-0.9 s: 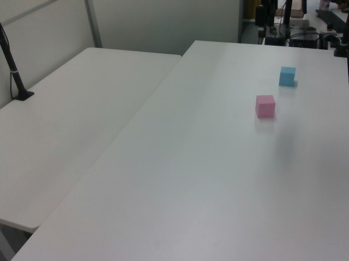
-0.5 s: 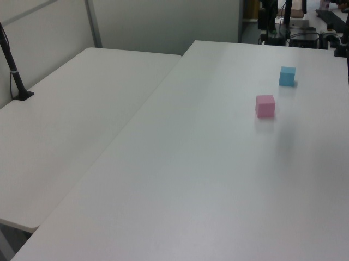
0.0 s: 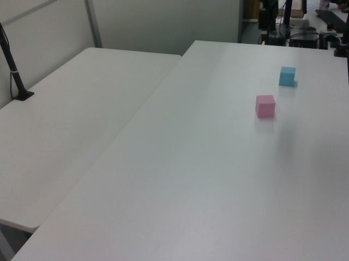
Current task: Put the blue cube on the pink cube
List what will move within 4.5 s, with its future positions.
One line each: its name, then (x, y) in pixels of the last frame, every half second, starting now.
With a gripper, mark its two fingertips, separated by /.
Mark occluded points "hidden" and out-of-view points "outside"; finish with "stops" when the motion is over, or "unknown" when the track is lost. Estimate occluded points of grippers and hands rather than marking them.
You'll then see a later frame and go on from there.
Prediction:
blue cube: (287, 76) (287, 76) (287, 76) (287, 76) (287, 76) (281, 66) (266, 61) (265, 76) (268, 88) (269, 91)
gripper: (272, 31)/(266, 41) (277, 35)/(271, 44) (293, 46)/(289, 57) (298, 61)/(296, 73) (293, 69)/(291, 80) (288, 68)/(287, 76) (270, 59)/(269, 65) (267, 78)/(266, 86) (273, 84)/(274, 93) (271, 81)/(272, 95)

